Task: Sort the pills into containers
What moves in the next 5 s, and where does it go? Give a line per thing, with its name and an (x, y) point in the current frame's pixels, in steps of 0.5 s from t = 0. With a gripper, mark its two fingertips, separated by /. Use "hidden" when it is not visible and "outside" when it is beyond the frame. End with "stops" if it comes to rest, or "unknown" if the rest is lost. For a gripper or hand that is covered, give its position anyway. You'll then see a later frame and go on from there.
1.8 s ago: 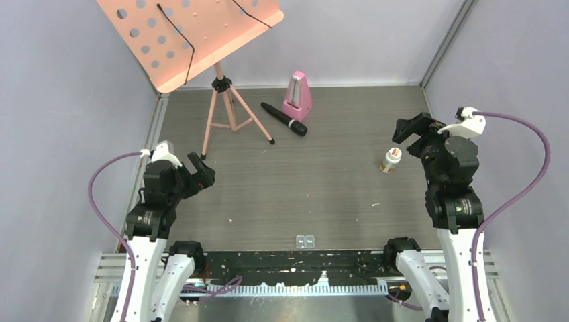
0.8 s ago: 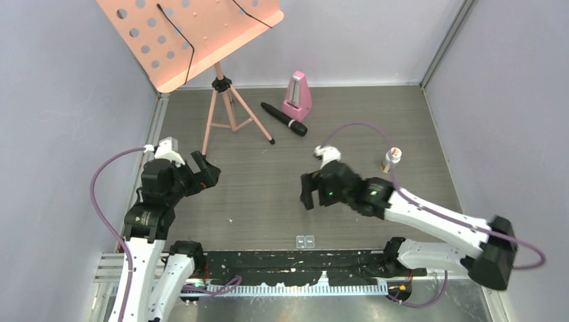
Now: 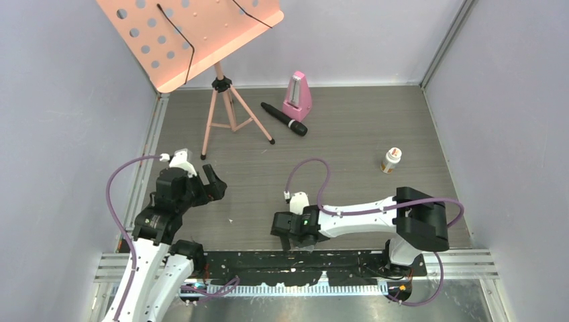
clear plastic pill box: (305, 241) hidden hidden hidden (267, 179) (266, 185) (264, 185) (264, 183) (264, 183) (262, 187) (261, 189)
robot's left gripper: (202, 189)/(225, 183) (203, 192)/(226, 186) (202, 191)/(225, 185) (204, 188)/(229, 180) (238, 171)/(254, 170) (251, 170)/(261, 167) (226, 182)/(242, 174) (216, 186)/(232, 177) (214, 187)/(231, 178) (215, 188)/(232, 179) (205, 186)/(223, 176)
robot's right gripper: (290, 243)/(315, 236) (295, 243)/(320, 240) (298, 240)/(316, 241) (296, 197)/(312, 189) (269, 184)/(277, 165) (263, 187)/(268, 166) (266, 188)/(280, 172) (259, 177)/(277, 170) (271, 172)/(283, 169) (272, 188)/(284, 183) (263, 186)/(281, 175)

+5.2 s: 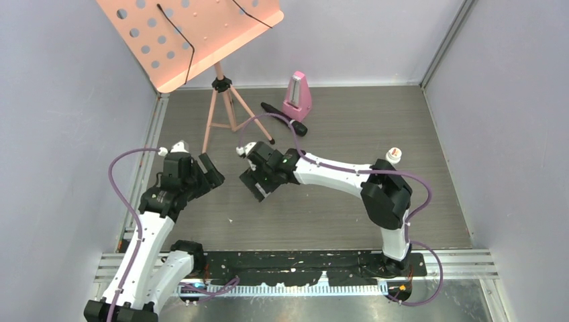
clear plastic pill box: (261, 189) hidden hidden (264, 173) (260, 173) (260, 173) (259, 173) (258, 172) (255, 171) hidden hidden
robot's left gripper: (203, 187)/(222, 176) (199, 186)/(218, 173) (203, 186)/(222, 174) (234, 180)/(248, 171) (253, 169)/(262, 161) (260, 167)/(265, 163) (258, 166)/(264, 162) (257, 166)/(261, 163) (254, 165)/(258, 162) stops
robot's right gripper: (257, 196)/(273, 181) (260, 204)/(274, 187) (262, 198)/(270, 190) (269, 189)/(277, 182) (262, 185)/(270, 177) (259, 180)/(267, 173) (259, 182)/(267, 175) (259, 183)/(267, 176) (253, 184)/(271, 171) (247, 177)/(262, 170) (251, 177)/(260, 174)

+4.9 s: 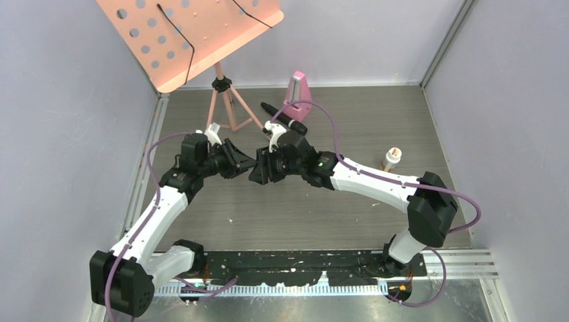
clear plastic pill box: hidden hidden (251, 170) (255, 169) (254, 168) (255, 168) (259, 169) (282, 178) (298, 188) (302, 190) (302, 190)
robot's left gripper: (253, 165)/(257, 162) (248, 165)/(252, 162) (246, 162)/(250, 159) (247, 162)/(250, 159) (246, 160)/(249, 158) (247, 160)/(250, 158) (242, 160)/(254, 153) (235, 165)/(251, 157) stops
robot's right gripper: (250, 178)/(260, 174) (248, 176)/(256, 173) (254, 165)/(265, 164) (270, 164)/(280, 164) (264, 163)/(279, 159) (263, 163)/(266, 162) (267, 160)/(268, 160) (293, 175)/(294, 174) (306, 185)/(309, 185) (307, 174)/(322, 172) (371, 142)/(397, 152)

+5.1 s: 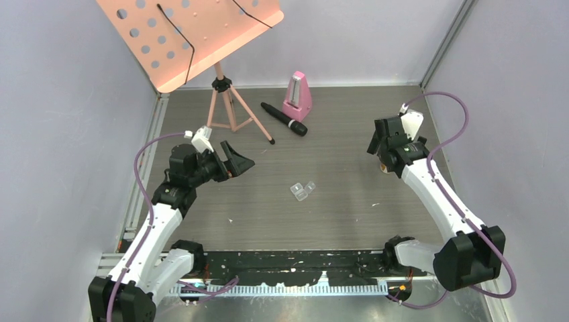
white pill bottle: (391, 160) (391, 160) (388, 160) (368, 162) (322, 164) (305, 167) (294, 169) (291, 170) (286, 169) (282, 168) (282, 165)
robot's left gripper: (237, 167)/(253, 161) (236, 169)/(252, 164) (236, 168)/(252, 162) (248, 169)/(265, 170) (269, 164)/(284, 177) (287, 165)/(296, 183) (291, 170)/(297, 180) (288, 170)/(294, 181) (285, 170)/(292, 181) (281, 168)/(288, 180) (280, 166)/(287, 178)
robot's right gripper: (380, 148)/(406, 159) (384, 159)/(407, 169) (385, 153)/(398, 160) (365, 153)/(379, 159) (306, 162)/(318, 164) (294, 162)/(305, 163) (288, 164)/(299, 165) (285, 164)/(301, 163) (290, 162)/(298, 161) (286, 157)/(295, 159) (289, 149)/(299, 150)

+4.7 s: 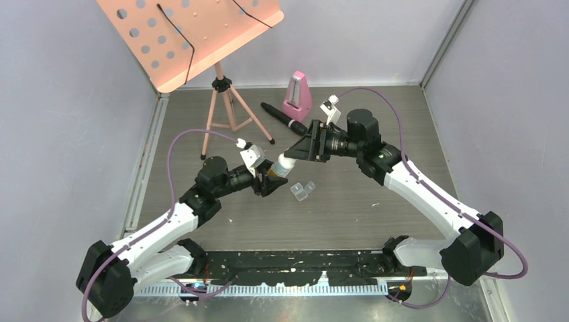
robot's right gripper: (285, 154)/(294, 156) (294, 144)/(303, 146) (301, 146)/(309, 149) (297, 141)/(311, 148) (282, 146)/(301, 152) (280, 145)/(290, 147) (273, 154)/(281, 152) (271, 158)/(279, 154) (274, 159)/(281, 154) (292, 147)/(304, 142) (294, 148)/(305, 145)

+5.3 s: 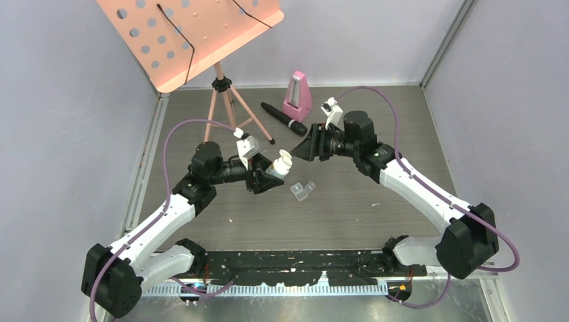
white pill bottle: (278, 167) (277, 169) (275, 171) (275, 172) (276, 171) (276, 171) (275, 174) (274, 179) (274, 180) (279, 186) (288, 186)
robot's left gripper: (279, 168)/(283, 180) (275, 168)/(281, 179) (274, 170)/(280, 181) (275, 171)/(280, 183) (275, 172)/(280, 184) (276, 171)/(281, 183) (276, 171)/(281, 183) (278, 178)/(281, 191) (275, 181)/(279, 192) (277, 189)/(283, 198) (284, 192)/(292, 199)
robot's right gripper: (291, 153)/(300, 151) (278, 151)/(284, 152) (275, 157)/(287, 155) (281, 161)/(291, 159) (290, 157)/(299, 159) (286, 155)/(291, 156) (280, 152)/(280, 152) (270, 158)/(269, 156) (277, 155)/(284, 149) (300, 148)/(313, 147) (331, 163)/(347, 168)

